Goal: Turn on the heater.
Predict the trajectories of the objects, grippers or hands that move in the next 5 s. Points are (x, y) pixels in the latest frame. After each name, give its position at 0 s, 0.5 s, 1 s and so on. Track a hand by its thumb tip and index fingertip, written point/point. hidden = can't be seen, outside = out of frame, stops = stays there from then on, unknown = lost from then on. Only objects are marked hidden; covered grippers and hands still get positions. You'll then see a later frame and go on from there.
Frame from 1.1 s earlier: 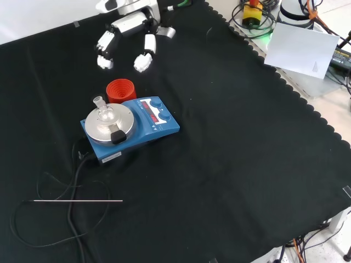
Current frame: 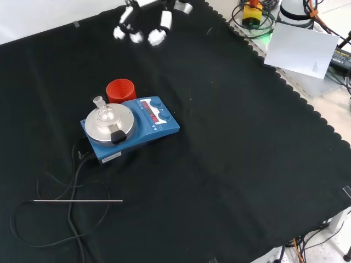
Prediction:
white robot hand: (155, 40)/(118, 35) (177, 56)/(146, 61) (185, 64)/(159, 70) (188, 71)/(161, 81) (192, 78)/(164, 92) (194, 84)/(167, 101) (193, 87)/(165, 105) (191, 90)/(164, 107) (190, 91)/(163, 109) (189, 91)/(160, 109) (188, 91)/(159, 107)

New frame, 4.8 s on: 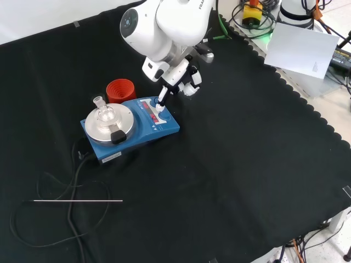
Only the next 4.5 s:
white robot hand: (188, 91)/(159, 108) (188, 89)/(159, 106) (188, 87)/(159, 103) (188, 86)/(159, 103) (190, 87)/(161, 104) (191, 88)/(162, 105) (192, 89)/(163, 106) (193, 91)/(165, 109) stops

